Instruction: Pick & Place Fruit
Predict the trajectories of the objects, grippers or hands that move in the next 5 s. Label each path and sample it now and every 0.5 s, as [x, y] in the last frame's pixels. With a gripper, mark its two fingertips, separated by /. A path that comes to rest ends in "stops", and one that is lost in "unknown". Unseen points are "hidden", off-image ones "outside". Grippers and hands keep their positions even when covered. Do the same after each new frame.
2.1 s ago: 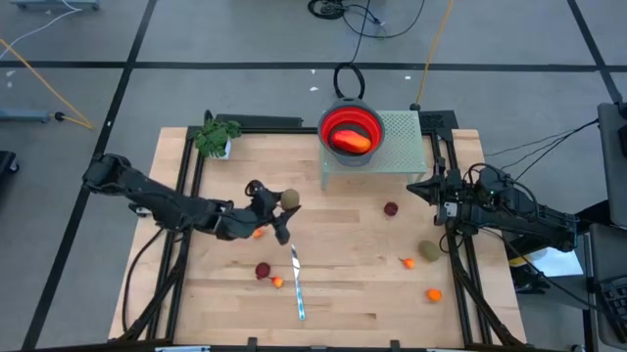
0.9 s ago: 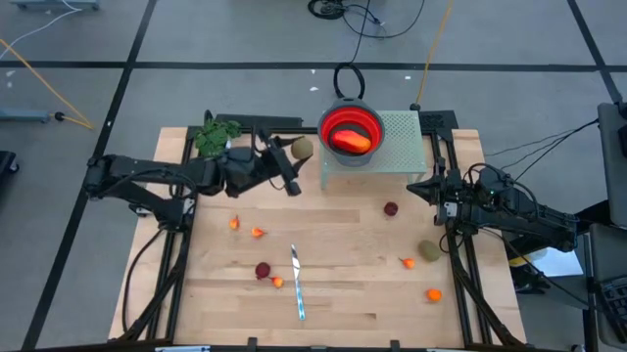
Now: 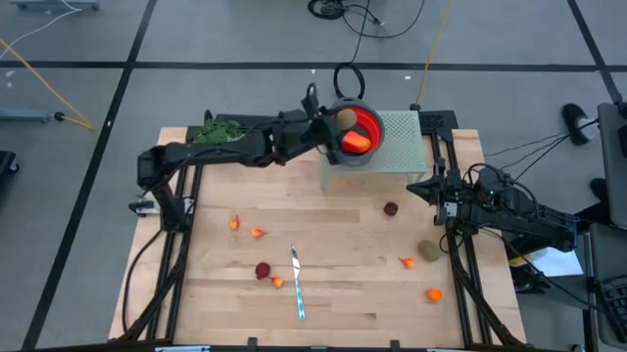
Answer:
brown kiwi: [346, 119] [350, 117] [347, 123] [345, 127] [343, 131] [342, 134] [341, 137] stops
robot's left gripper: [345, 110]/[352, 124] [347, 112]/[353, 125] [342, 120]/[348, 132] [340, 126]/[347, 138] [341, 131]/[347, 143] [341, 131]/[347, 143] [340, 130]/[348, 145] [330, 115]/[340, 132] [308, 129]/[320, 146] [297, 167]/[302, 173] [287, 203]/[287, 204]

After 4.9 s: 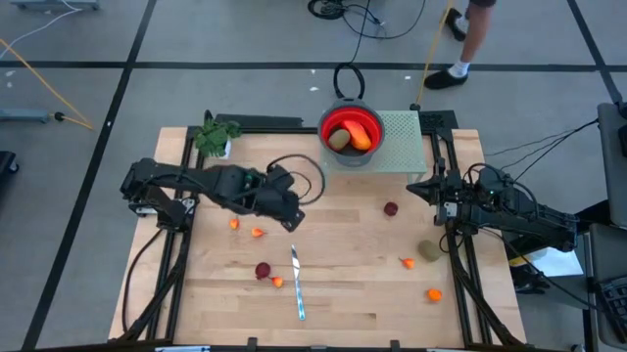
robot's left gripper: [287, 197]/[288, 197] [279, 231]/[279, 231] [274, 252]/[274, 252] [267, 255]/[270, 256] [254, 262]/[267, 267] [249, 266]/[267, 272] [250, 268]/[267, 274] [250, 267]/[267, 274] [254, 266]/[264, 271] [246, 260]/[257, 264] [245, 225]/[256, 227]

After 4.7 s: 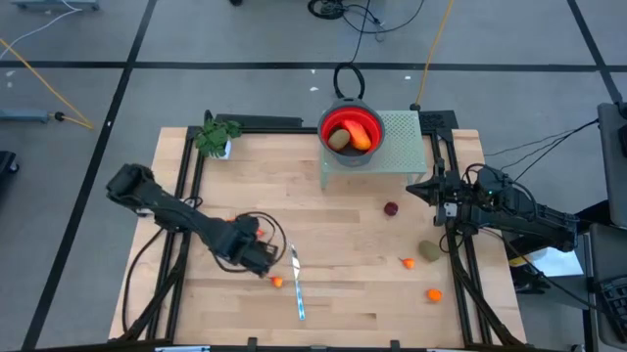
dark red pomegranate: hidden [255, 209] [254, 196] [255, 185] [257, 185] [268, 195] [284, 213] [310, 223] [320, 226] [311, 222] [293, 218]
robot's left gripper: [244, 245]/[256, 249] [247, 213]/[259, 216] [251, 189]/[264, 193] [252, 178]/[264, 183] [254, 178]/[266, 182] [266, 191]/[277, 192] [284, 218]/[294, 219] [312, 218]/[320, 223] [327, 225]/[329, 231] [320, 217]/[318, 223] [300, 201]/[289, 211]

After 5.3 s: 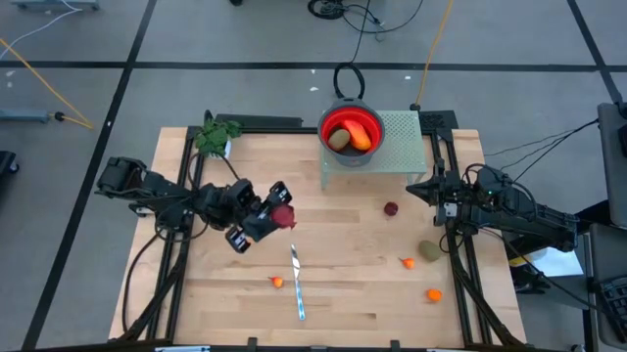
dark red pomegranate: [282, 216] [263, 239] [253, 249] [280, 228] [308, 210] [309, 198] [310, 165] [308, 122] [307, 108] [316, 113] [324, 117]
robot's left gripper: [290, 211]/[279, 224] [274, 232]/[262, 248] [256, 248]/[243, 266] [299, 214]/[290, 230] [316, 207]/[317, 211] [310, 194]/[314, 200] [311, 156]/[319, 166] [307, 111]/[316, 122] [304, 97]/[313, 108] [311, 96]/[318, 107] [325, 107]/[331, 118]

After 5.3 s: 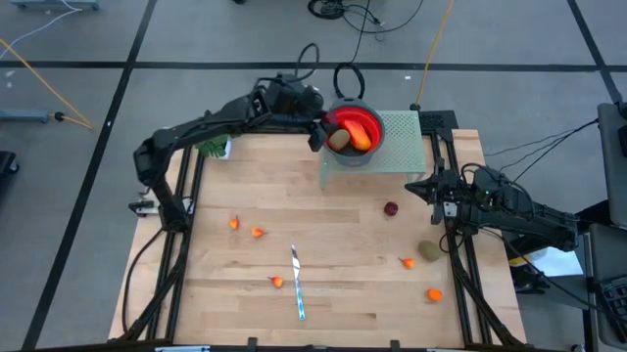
dark red pomegranate: [329, 119] [335, 136] [332, 130] [332, 129] [335, 124] stops
robot's left gripper: [330, 117]/[336, 127] [336, 132]/[341, 141] [332, 126]/[338, 136] [331, 123]/[338, 135] [324, 106]/[333, 120] [304, 121]/[315, 135] [295, 170]/[308, 181] [280, 204]/[296, 210] [273, 228]/[291, 234] [275, 241]/[293, 246] [272, 241]/[290, 248]

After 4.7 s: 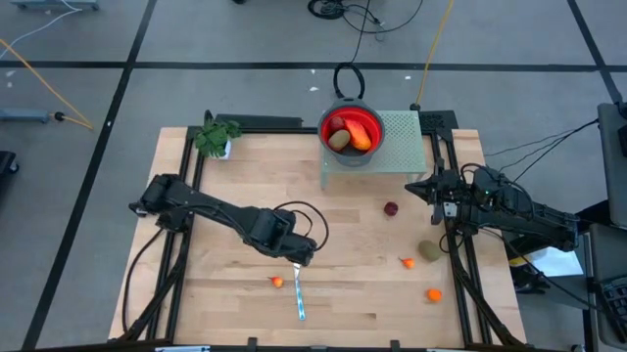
robot's left gripper: [274, 244]/[292, 250] [264, 237]/[281, 244] [257, 225]/[273, 234] [246, 222]/[261, 231] [238, 216]/[252, 225] [252, 213]/[263, 225] [254, 211]/[260, 226] [248, 223]/[255, 237] [247, 225]/[254, 239] [252, 228]/[256, 236] [252, 231]/[255, 236]

